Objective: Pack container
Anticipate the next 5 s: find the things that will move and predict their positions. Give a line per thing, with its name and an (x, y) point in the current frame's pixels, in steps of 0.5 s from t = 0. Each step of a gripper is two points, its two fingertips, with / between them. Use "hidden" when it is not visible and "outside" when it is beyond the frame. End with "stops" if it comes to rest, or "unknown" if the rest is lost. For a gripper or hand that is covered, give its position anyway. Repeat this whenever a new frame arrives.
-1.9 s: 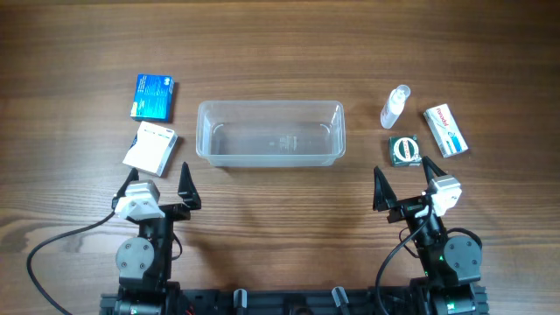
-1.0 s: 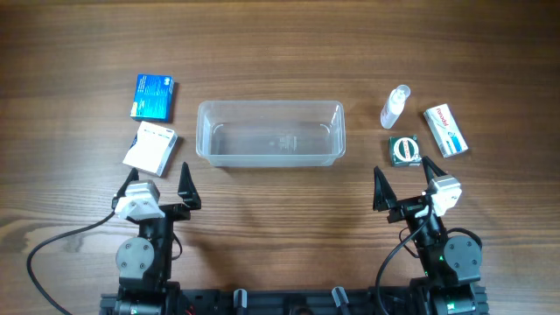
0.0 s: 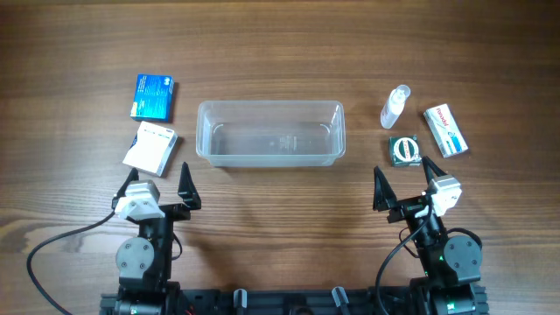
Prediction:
robot's left gripper: (137, 169)/(183, 164) (137, 169)/(183, 164) (137, 169)/(183, 164) (136, 168)/(183, 163) (118, 157)/(170, 153) (114, 58)/(174, 68) (117, 79)/(158, 81) (131, 90)/(168, 99) (130, 89)/(167, 97) (138, 96)/(173, 103) (145, 93)/(165, 97)

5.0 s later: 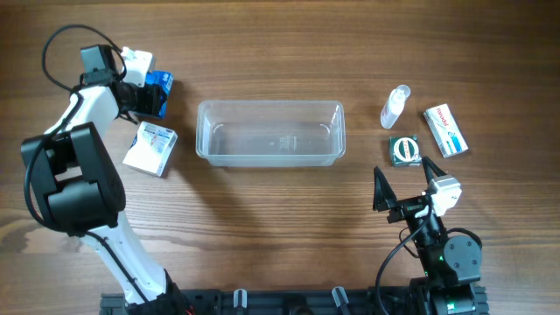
blue box: (153, 94) (157, 58) (173, 53) (206, 94) (234, 130) (230, 136) (230, 139) (230, 139) (227, 141) (221, 141) (221, 141)
robot's left gripper: (145, 93)/(165, 97) (148, 69)/(170, 76) (177, 80)/(203, 78) (229, 108)/(254, 110) (224, 131)/(248, 131) (212, 133)/(245, 132) (233, 130)/(233, 130) (255, 135)/(255, 135) (247, 143)/(247, 143) (240, 141)/(240, 141) (231, 133)/(231, 133)

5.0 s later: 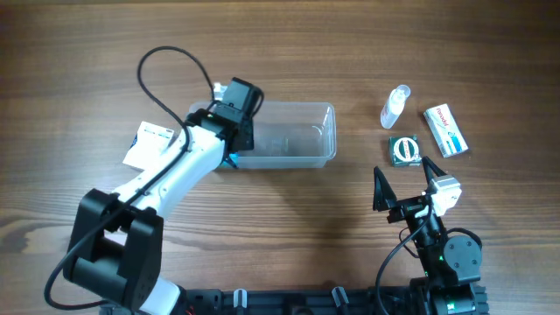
white box: (150, 149) (150, 149) (150, 149) (150, 149) (150, 149) (150, 149) (150, 149) (150, 149) (150, 149) (153, 148) (143, 109)
robot's left gripper: (231, 133)/(231, 133) (220, 132)/(220, 132) (222, 139)/(222, 139) (220, 123)/(221, 123) (97, 119)/(147, 113) (133, 128)/(173, 139) (132, 132)/(169, 145) (134, 133)/(170, 146) (141, 144)/(175, 155) (147, 146)/(169, 152) (126, 106)/(149, 104)

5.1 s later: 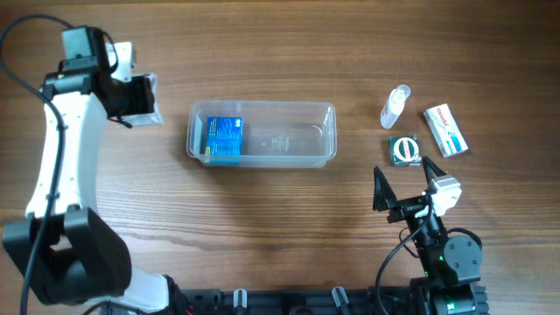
white box: (140, 100) (228, 94) (257, 112) (257, 125) (255, 133) (254, 136) (256, 138) stops
robot's left gripper: (131, 100)/(155, 98) (219, 87)/(243, 91) (245, 109)/(272, 110) (244, 122)/(271, 123) (241, 134)/(266, 135) (243, 139)/(273, 140) (258, 138)/(260, 138) (262, 137)/(262, 137) (261, 138)/(261, 138) (258, 134)/(259, 134) (70, 92)/(120, 68)

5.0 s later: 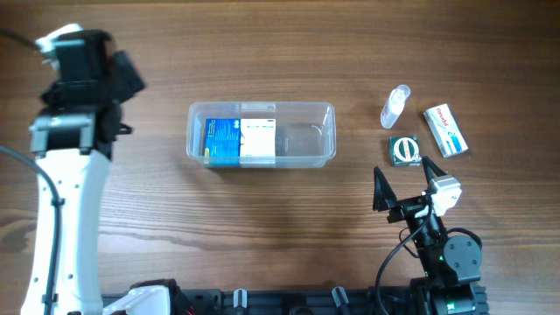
robot's left gripper: (70, 92)/(120, 68) (20, 113)/(67, 80) stops
robot's right gripper: (378, 168)/(422, 158) (378, 168)/(422, 158) (376, 171)/(417, 164) (388, 155)/(437, 153) (369, 152)/(411, 143) (393, 140)/(438, 137) (391, 157)/(426, 156) (384, 157)/(421, 155) (391, 143)/(432, 142) (382, 151)/(420, 147) (383, 146)/(420, 144)

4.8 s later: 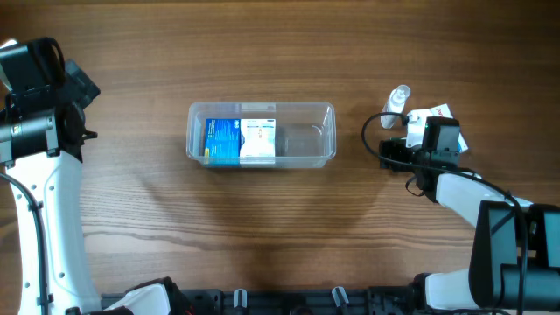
small dark green box: (404, 151) (404, 151) (407, 155) (406, 164) (357, 121) hidden hidden hidden hidden hidden (288, 140)
robot's right gripper: (382, 147)/(420, 144) (387, 147)/(417, 145) (392, 153)/(415, 154) (390, 156)/(413, 160) (333, 110)/(359, 108) (277, 105)/(303, 104) (286, 118)/(311, 117) (285, 127)/(310, 126) (284, 130)/(308, 131) (282, 127)/(306, 127) (276, 129)/(301, 129)

